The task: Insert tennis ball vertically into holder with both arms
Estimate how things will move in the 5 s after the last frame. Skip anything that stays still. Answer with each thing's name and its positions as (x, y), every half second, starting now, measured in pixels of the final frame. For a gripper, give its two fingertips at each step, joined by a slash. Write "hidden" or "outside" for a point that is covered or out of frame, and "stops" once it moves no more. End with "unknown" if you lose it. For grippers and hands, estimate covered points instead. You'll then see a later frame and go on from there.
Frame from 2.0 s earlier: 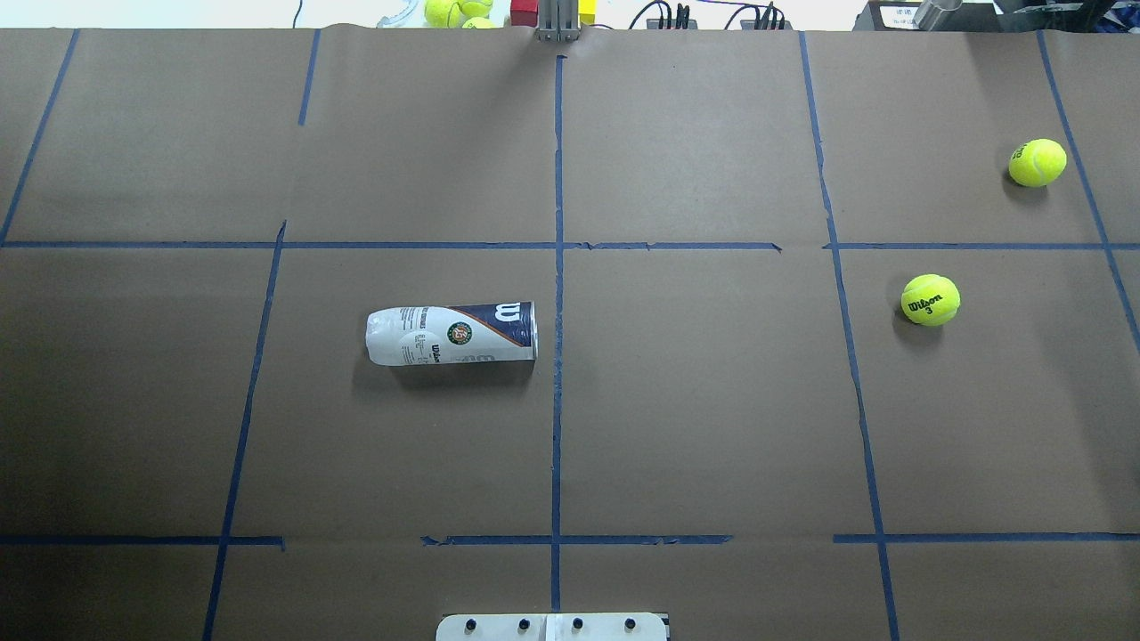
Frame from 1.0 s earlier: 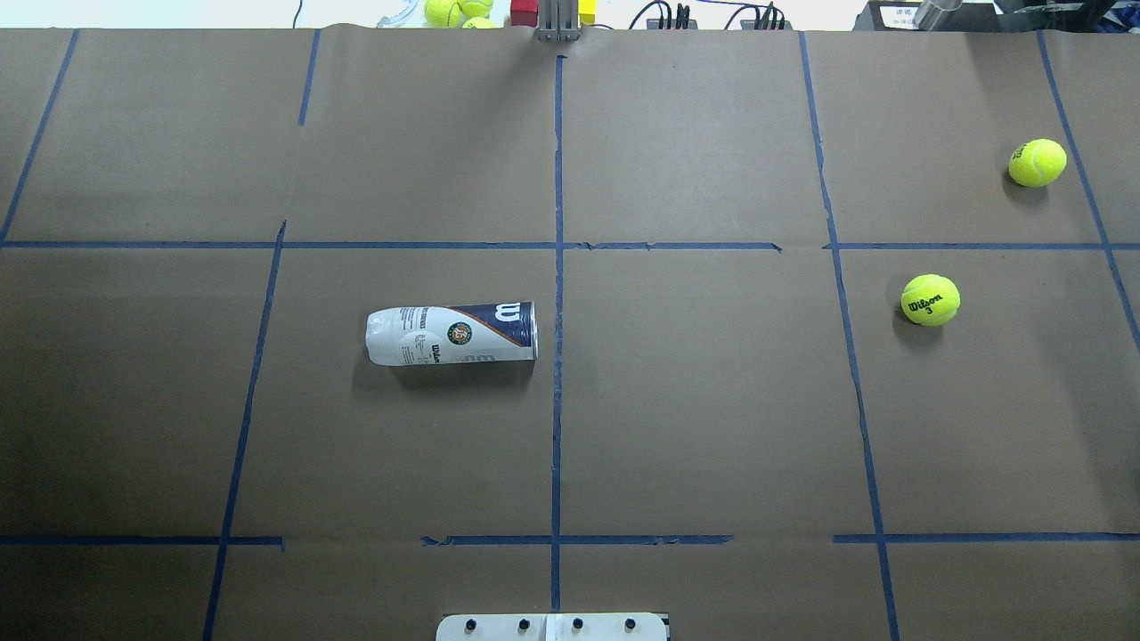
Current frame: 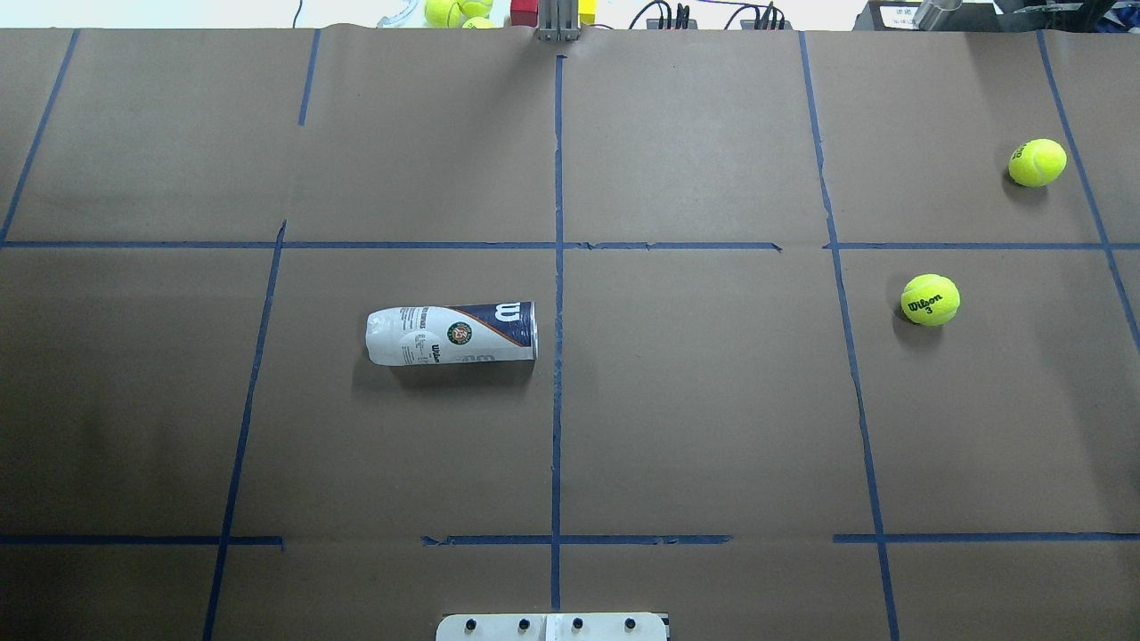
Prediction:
robot's left gripper: outside outside/(38, 165) (194, 131)/(227, 177) (371, 161)/(394, 218) (486, 213)/(511, 277) (508, 229)/(522, 299) (505, 246)/(513, 317) (511, 268)/(518, 335) (506, 301)/(511, 365) stops

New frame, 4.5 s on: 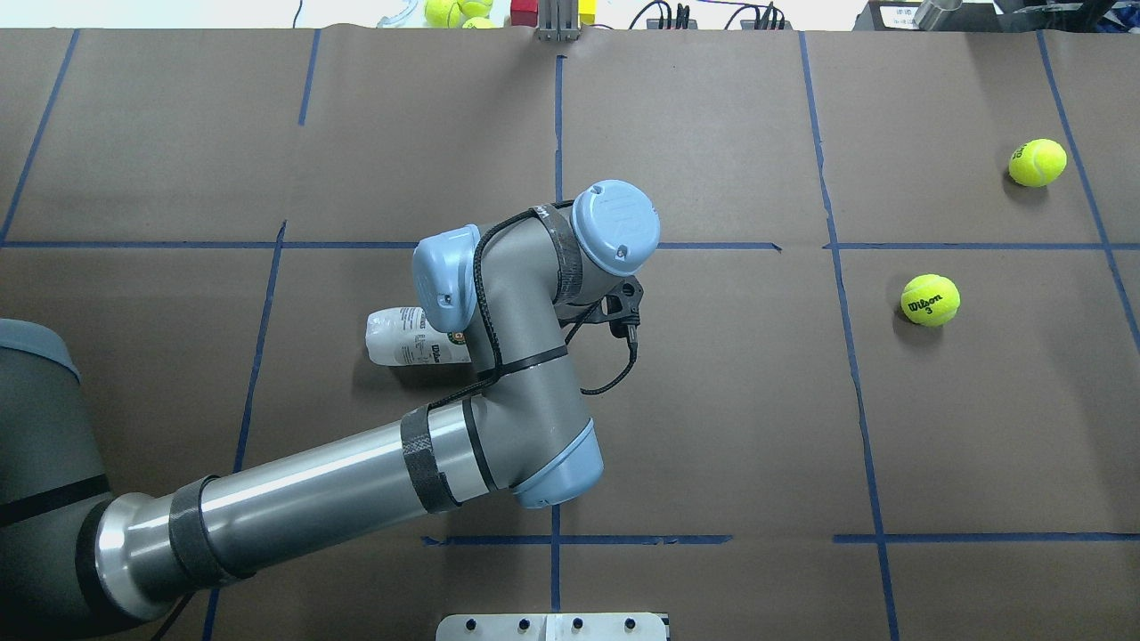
tennis ball can: (452, 333) (452, 333) (452, 333) (452, 334) (452, 337) (460, 333) (492, 312) (542, 283) (568, 261) (552, 254) (567, 250)
robot's left gripper: (505, 305)/(509, 369) (504, 301)/(508, 365) (498, 307)/(502, 369) (499, 311)/(502, 370) (497, 319)/(502, 364) (504, 314)/(509, 358) (541, 277)/(549, 326) (598, 229)/(615, 282) (601, 212)/(627, 271) (568, 206)/(596, 265) (581, 201)/(610, 259)

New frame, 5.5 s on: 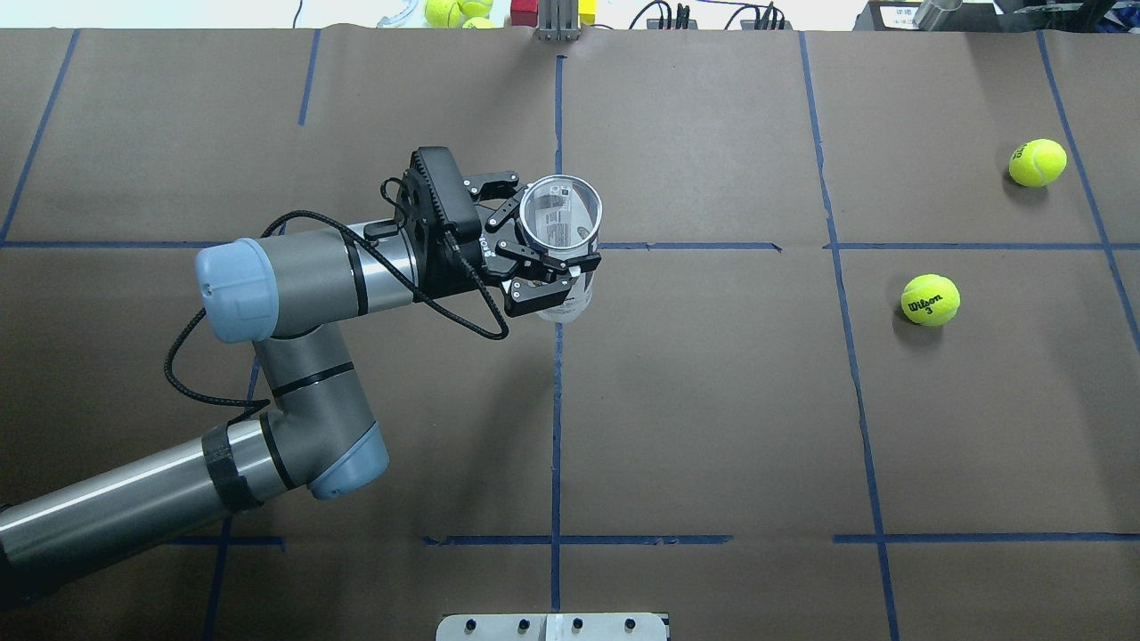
tennis ball can: (561, 251) (545, 268) (541, 281) (541, 286) stops
yellow tennis ball: (930, 299) (930, 299) (930, 299) (930, 299) (930, 299) (930, 299) (930, 299) (930, 299) (935, 297) (916, 281) (877, 256)
robot's left gripper: (565, 204)/(592, 257) (549, 220)/(575, 269) (548, 239)/(574, 287) (548, 241)/(573, 290) (549, 240)/(576, 290) stops
robot's right gripper: outside outside outside outside (1063, 201)/(1130, 194) (944, 230)/(1011, 221) (923, 278)/(986, 267) (913, 306)/(975, 292) (905, 311)/(962, 297) (898, 303)/(940, 293) (857, 273)/(902, 266)

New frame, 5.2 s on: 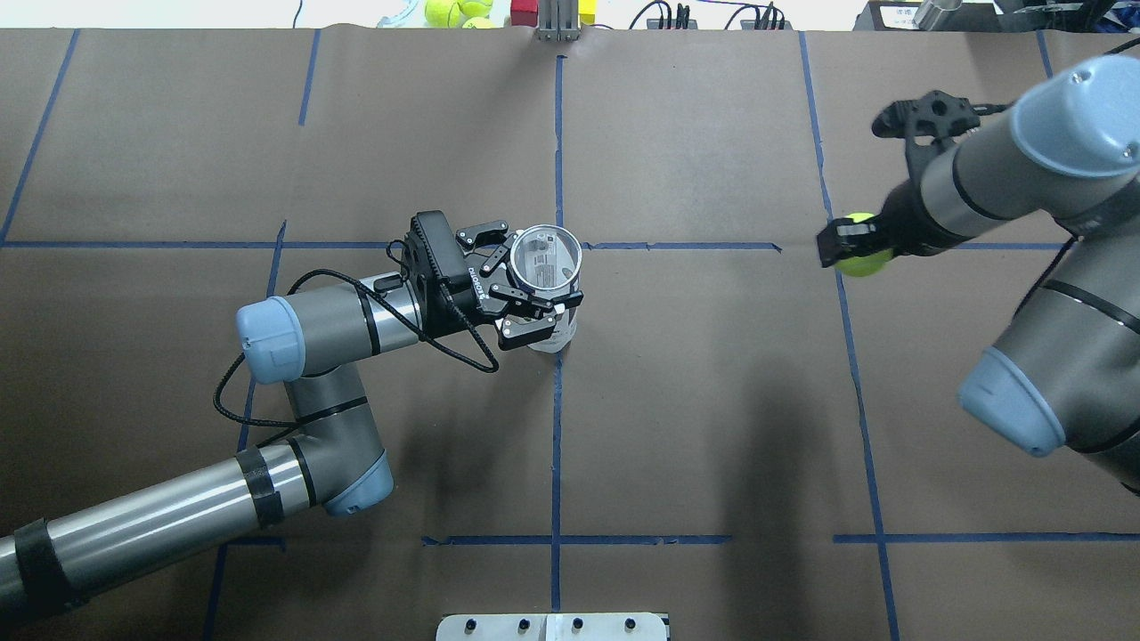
yellow tennis ball: (860, 246) (747, 246) (672, 247) (593, 242) (538, 244) (542, 261) (547, 278) (549, 290) (551, 298) (552, 306) (552, 310)
robot's right gripper: (825, 261)/(875, 257) (710, 259)/(769, 263) (599, 247)/(661, 258) (517, 227)/(578, 238) (510, 247)/(569, 257) (505, 247)/(582, 258) (500, 244)/(585, 257) (545, 220)/(630, 229) (704, 165)/(785, 158) (889, 133)/(963, 111) (1006, 122)/(1065, 95)

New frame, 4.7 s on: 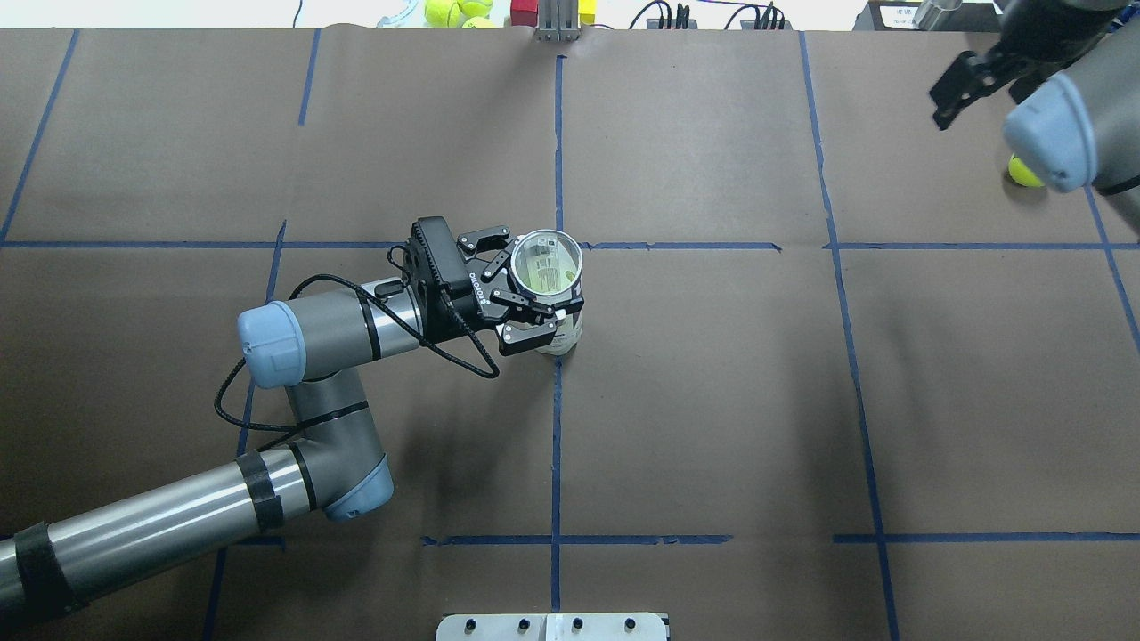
yellow tennis ball: (1037, 162) (1037, 162) (1037, 162) (1037, 162) (1037, 162) (1037, 162) (1037, 162) (1030, 148) (1006, 118) (920, 125) (797, 162)
robot's right gripper: (950, 124)/(1020, 99) (1024, 134)/(1077, 107) (1039, 164)/(1086, 136) (1039, 169)/(1086, 139) (1032, 168)/(1078, 137) (1023, 173)/(1068, 140) (1017, 182)/(1060, 148) (1015, 171)/(1048, 147) (985, 134)/(1021, 115) (941, 97)/(985, 85) (813, 138)/(867, 138)

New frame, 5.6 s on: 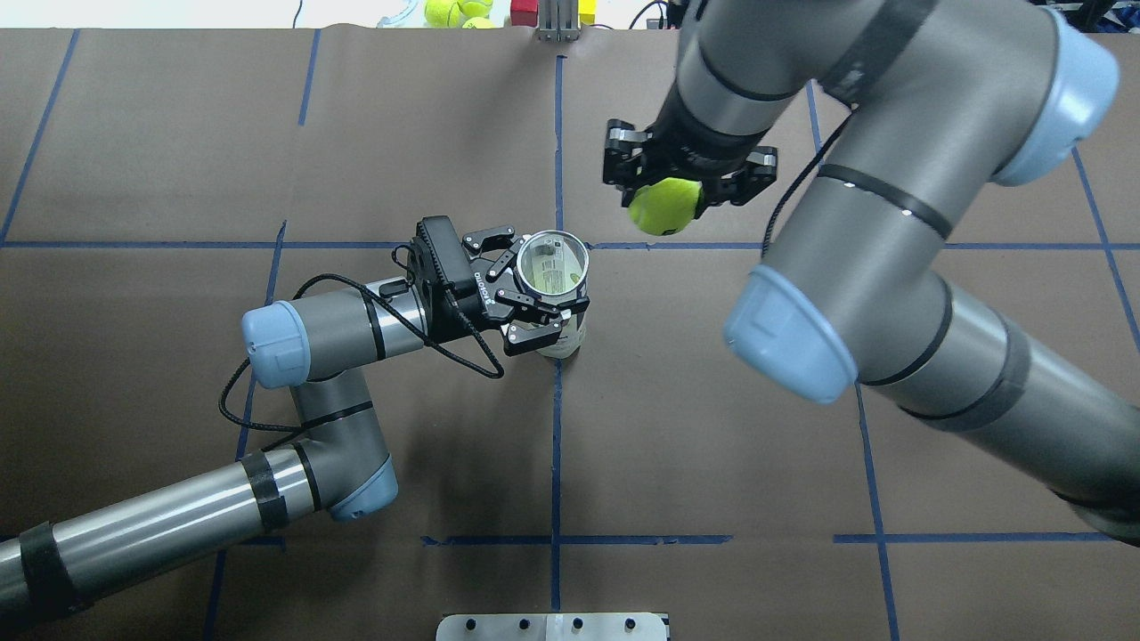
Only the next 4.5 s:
yellow tennis ball: (663, 203) (588, 206) (556, 215) (557, 249) (557, 285) (555, 290) stops
robot's left gripper: (562, 248)/(588, 300) (562, 248)/(589, 300) (562, 248)/(589, 300) (561, 248)/(588, 300) (561, 248)/(588, 301) (559, 245)/(587, 298) (557, 238)/(588, 296) (561, 229)/(593, 290) (562, 203)/(597, 270) (535, 155)/(575, 218)
robot's right gripper: (632, 198)/(693, 208) (546, 199)/(609, 212) (526, 213)/(589, 225) (519, 216)/(598, 230) (513, 217)/(602, 232) (544, 217)/(633, 225) (651, 183)/(738, 182) (719, 180)/(802, 170) (784, 169)/(864, 151) (911, 156)/(985, 132)

